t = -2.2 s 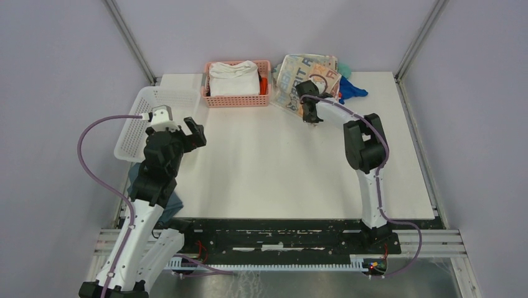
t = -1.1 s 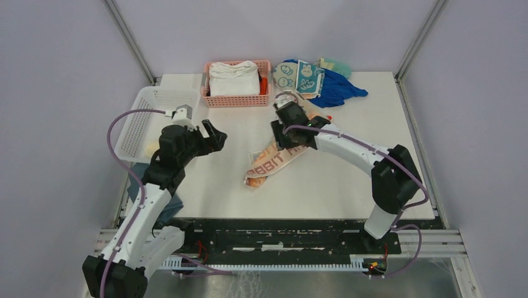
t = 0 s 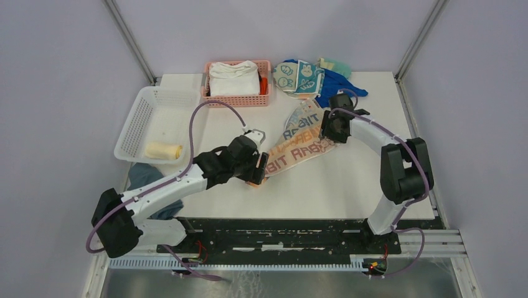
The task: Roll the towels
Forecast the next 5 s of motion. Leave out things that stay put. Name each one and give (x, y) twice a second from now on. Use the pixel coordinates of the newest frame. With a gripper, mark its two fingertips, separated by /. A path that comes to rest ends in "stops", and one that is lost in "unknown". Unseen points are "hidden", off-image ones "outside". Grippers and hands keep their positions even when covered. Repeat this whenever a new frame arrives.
orange and blue RABBIT towel: (298, 143) (303, 141) (304, 141) (304, 141) (304, 142) (301, 149) (298, 156) (294, 161) (293, 149) (294, 156) (295, 158)
robot's left gripper: (246, 169)/(263, 175) (236, 174)/(247, 183) (244, 174)/(246, 176) (246, 174)/(246, 174) (244, 172)/(244, 172) (235, 143)/(235, 143) (222, 143)/(222, 143) (229, 139)/(229, 139) (234, 129)/(234, 129) (232, 149)/(232, 149) (235, 173)/(235, 173)
robot's right gripper: (322, 138)/(334, 141) (337, 137)/(350, 142) (345, 137)/(357, 143) (343, 135)/(351, 139) (346, 139)/(346, 139) (367, 110)/(367, 110) (382, 121)/(382, 121) (351, 125)/(351, 125) (347, 115)/(347, 115) (357, 137)/(357, 137) (358, 149)/(358, 149)

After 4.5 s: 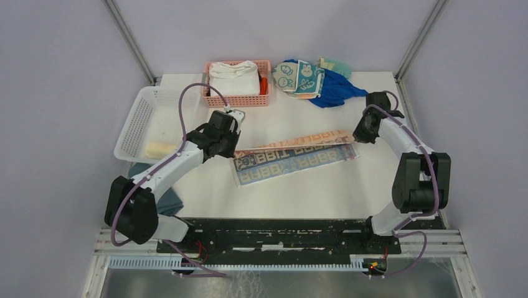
robot's left gripper: (232, 151)/(232, 151) (236, 175)/(236, 175) (233, 180)/(240, 181) (229, 172)/(243, 172) (227, 169)/(240, 166) (234, 169)/(238, 168) (231, 160)/(235, 158) (250, 165)/(253, 165) (235, 166)/(236, 166) (233, 166)/(234, 165) (230, 159)/(240, 155)
robot's right gripper: (358, 140)/(358, 140) (358, 151)/(358, 151) (356, 154)/(360, 156) (358, 141)/(368, 147) (345, 140)/(353, 145) (345, 145)/(352, 149) (350, 143)/(357, 147) (343, 135)/(350, 139) (340, 137)/(346, 140) (343, 138)/(347, 140) (344, 135)/(353, 139)

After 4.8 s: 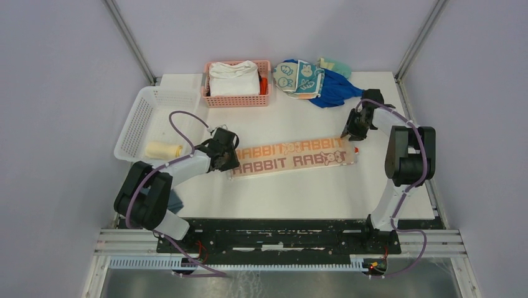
robot's left gripper: (231, 165)/(237, 164) (223, 141)/(239, 137) (202, 138)/(223, 134) (202, 140)/(222, 136) (220, 144)/(237, 141) (243, 158)/(253, 154) (260, 166)/(265, 164) (266, 168)/(269, 167) (266, 168)/(269, 167) (250, 168)/(259, 165) (280, 149)/(285, 148)
robot's right gripper: (343, 136)/(349, 139) (348, 140)/(359, 143) (347, 149)/(357, 151) (358, 150)/(358, 150) (367, 132)/(367, 132) (312, 141)/(312, 141) (291, 145)/(291, 145) (279, 146)/(279, 146) (272, 154)/(276, 154) (293, 143)/(302, 144) (315, 149)/(321, 152)

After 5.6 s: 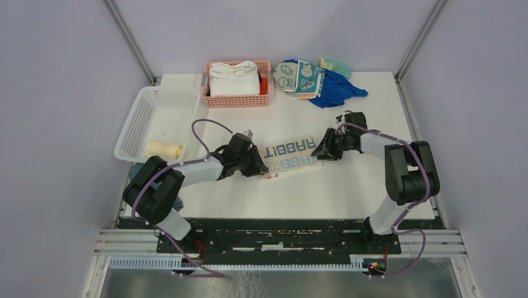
orange and blue RABBIT towel: (290, 158) (286, 160) (282, 161) (279, 162) (279, 160) (278, 157) (275, 155) stops
robot's left gripper: (263, 171)/(267, 170) (272, 147)/(276, 145) (261, 162)/(264, 161) (255, 139)/(266, 136) (243, 163)/(255, 158) (259, 143)/(268, 139) (249, 126)/(260, 121) (252, 160)/(262, 157) (263, 172)/(268, 171) (250, 166)/(258, 163) (228, 164)/(240, 156)
robot's right gripper: (312, 154)/(317, 157) (303, 132)/(307, 135) (307, 151)/(309, 153) (299, 171)/(307, 172) (300, 163)/(310, 163) (289, 172)/(298, 171) (282, 173)/(291, 171) (278, 170)/(286, 165) (277, 178)/(283, 174) (267, 181)/(274, 173) (259, 185)/(265, 177)

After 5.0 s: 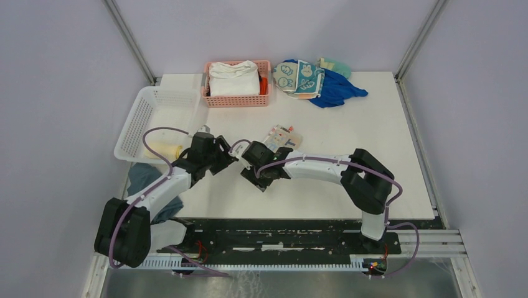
robot's left gripper: (227, 164)/(240, 156) (218, 174)/(231, 160) (227, 177)/(239, 164) (240, 181)/(251, 168) (248, 178)/(254, 171) (246, 174)/(250, 170) (237, 175)/(241, 171) (228, 172)/(235, 164) (237, 178)/(245, 170) (244, 168)/(251, 161) (246, 164)/(252, 157)
robot's right gripper: (259, 186)/(265, 177) (263, 185)/(268, 177) (263, 183)/(265, 181) (263, 182)/(263, 182) (263, 183)/(263, 183) (265, 182)/(265, 182) (263, 180)/(263, 180) (267, 178)/(267, 178) (267, 174)/(267, 174) stops

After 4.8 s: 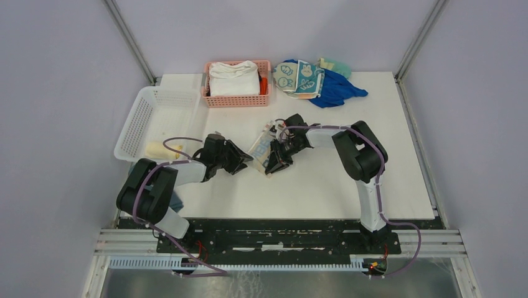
robot's right gripper: (266, 172)/(268, 172) (268, 166)/(275, 163) (265, 170)/(272, 163) (267, 174)/(272, 167) (268, 172)/(268, 171) (269, 175)/(269, 175) (273, 172)/(278, 169) (264, 171)/(268, 165) (269, 174)/(273, 168) stops

